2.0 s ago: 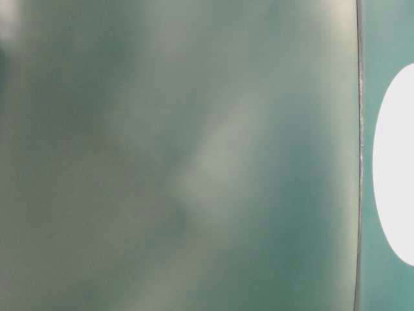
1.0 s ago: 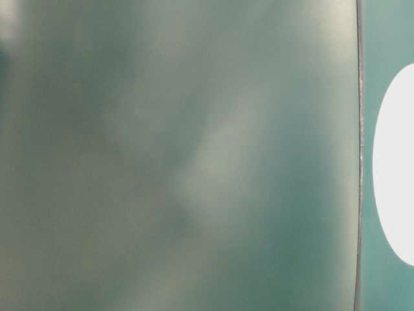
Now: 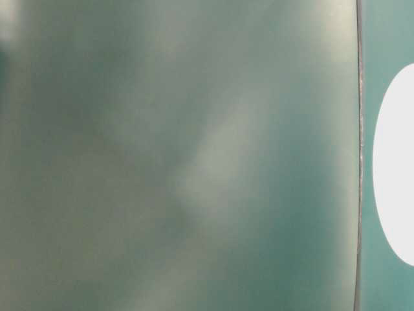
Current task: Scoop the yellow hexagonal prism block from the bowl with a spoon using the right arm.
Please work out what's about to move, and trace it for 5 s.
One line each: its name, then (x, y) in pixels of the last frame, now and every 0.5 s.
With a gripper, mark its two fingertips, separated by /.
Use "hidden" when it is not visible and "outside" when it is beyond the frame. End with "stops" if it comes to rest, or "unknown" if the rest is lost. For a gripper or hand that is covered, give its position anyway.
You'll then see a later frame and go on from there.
red plastic spoon: hidden hidden hidden hidden hidden (390, 23) (263, 31) (241, 46) (253, 59) (285, 72) (306, 99)
robot's right gripper: outside outside outside outside outside outside outside outside/(216, 9) outside/(222, 11) (253, 39)/(259, 50) (275, 71)/(282, 73)

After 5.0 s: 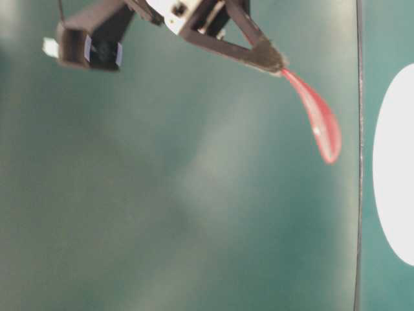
red plastic spoon: (305, 99) (347, 109) (367, 91) (376, 103) (385, 117) (386, 138) (385, 145) (384, 147) (386, 147) (386, 139) (387, 133)
robot's right gripper: (275, 71)/(281, 73) (319, 93)/(321, 86) (351, 82)/(347, 79) (373, 99)/(366, 93) (387, 124)/(378, 115) (378, 152)/(371, 141) (376, 157)/(369, 145) (375, 160)/(368, 147) (378, 161)/(371, 149) (376, 149)/(370, 136) (377, 148)/(371, 136)

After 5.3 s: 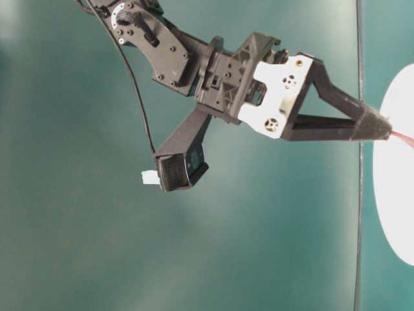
red plastic spoon: (389, 132) (392, 130) (395, 129) (396, 134) (392, 142) (386, 148) (388, 149) (394, 139) (396, 128) (388, 129) (358, 131)
robot's right gripper: (382, 147)/(375, 134) (388, 146)/(380, 134) (393, 145)/(385, 133) (394, 146)/(386, 134) (383, 155)/(376, 142) (372, 157)/(367, 144) (374, 159)/(369, 145) (385, 153)/(378, 139) (386, 136)/(380, 123) (389, 131)/(383, 119) (322, 108)/(322, 102)

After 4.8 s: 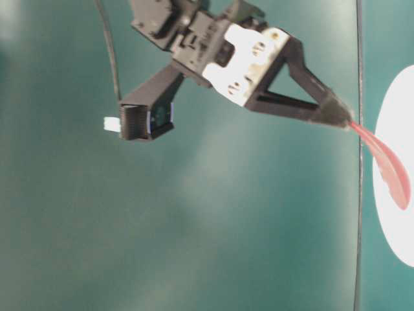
red plastic spoon: (371, 148) (332, 100) (340, 88) (351, 85) (364, 85) (379, 88) (389, 100) (390, 109) (389, 106) (383, 78) (378, 51)
robot's right gripper: (336, 130)/(336, 121) (296, 72)/(300, 69) (302, 67)/(305, 58) (321, 75)/(326, 61) (349, 86)/(350, 70) (377, 90)/(374, 74) (386, 114)/(382, 95) (401, 123)/(397, 109) (403, 126)/(399, 112) (267, 88)/(269, 81) outside

